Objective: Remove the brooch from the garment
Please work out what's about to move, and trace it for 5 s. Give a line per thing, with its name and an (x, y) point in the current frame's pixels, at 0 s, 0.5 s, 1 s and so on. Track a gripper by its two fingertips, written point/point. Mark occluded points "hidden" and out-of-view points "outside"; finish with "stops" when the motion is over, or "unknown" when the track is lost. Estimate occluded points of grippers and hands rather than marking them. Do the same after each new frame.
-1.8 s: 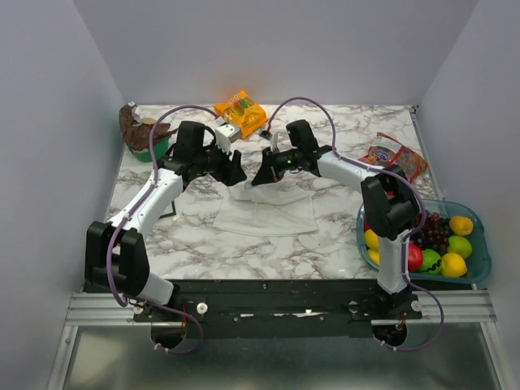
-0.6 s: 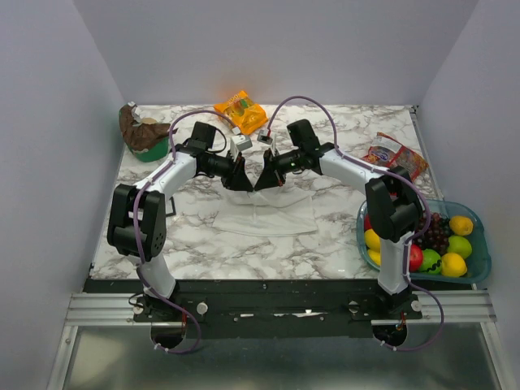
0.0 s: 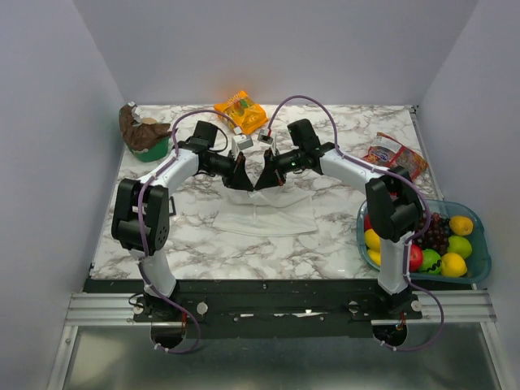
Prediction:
robot's left gripper: (254, 188)/(254, 188) (255, 189)/(255, 189) (256, 187)/(256, 187) (256, 185)/(256, 185) (257, 182)/(257, 182) (256, 183)/(256, 183) (256, 188)/(256, 188) (257, 190)/(257, 190) (256, 188)/(256, 188) (252, 183)/(252, 183) (264, 176)/(264, 176)
robot's right gripper: (255, 188)/(255, 188) (255, 190)/(256, 185) (256, 190)/(258, 185) (257, 188)/(258, 187) (258, 184)/(258, 184) (257, 186)/(258, 185) (261, 190)/(262, 189) (268, 197)/(269, 194) (269, 202)/(271, 197) (261, 193)/(261, 193) (262, 197)/(262, 197)

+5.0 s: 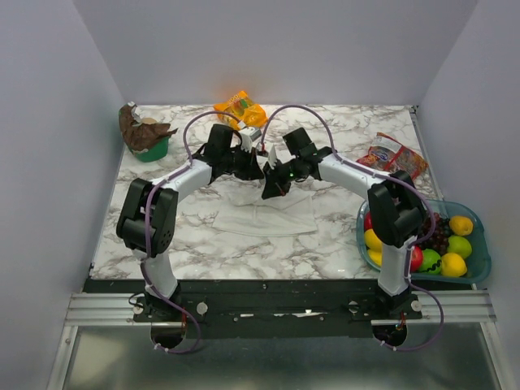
robot's left gripper: (264, 176)/(264, 176) (245, 162)/(245, 162) (248, 176)/(248, 176) (251, 176)/(251, 176) (255, 170)/(255, 170) (256, 169)/(256, 169) (257, 168)/(257, 168) (257, 169)/(257, 169) (255, 173)/(255, 173) (221, 176)/(221, 176) (169, 204)/(169, 204)
robot's right gripper: (262, 197)/(262, 197) (275, 188)/(278, 182) (264, 170)/(267, 160) (260, 177)/(261, 167) (259, 175)/(259, 170) (258, 175)/(258, 172) (258, 174)/(258, 172) (257, 173)/(258, 172) (257, 174)/(259, 170) (277, 174)/(280, 165) (280, 177)/(285, 168)

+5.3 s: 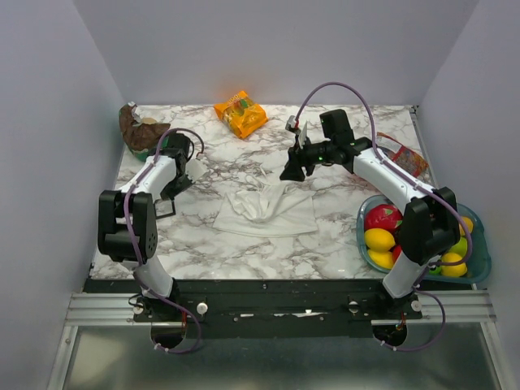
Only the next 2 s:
robot's left gripper: (164, 198)/(164, 198) (161, 198)/(161, 198) (161, 202)/(161, 202) (158, 200)/(168, 210) (186, 158)/(207, 169)
robot's right gripper: (280, 177)/(285, 168) (281, 177)/(285, 168) (281, 177)/(285, 167) (281, 177)/(287, 166) (297, 138)/(315, 129)

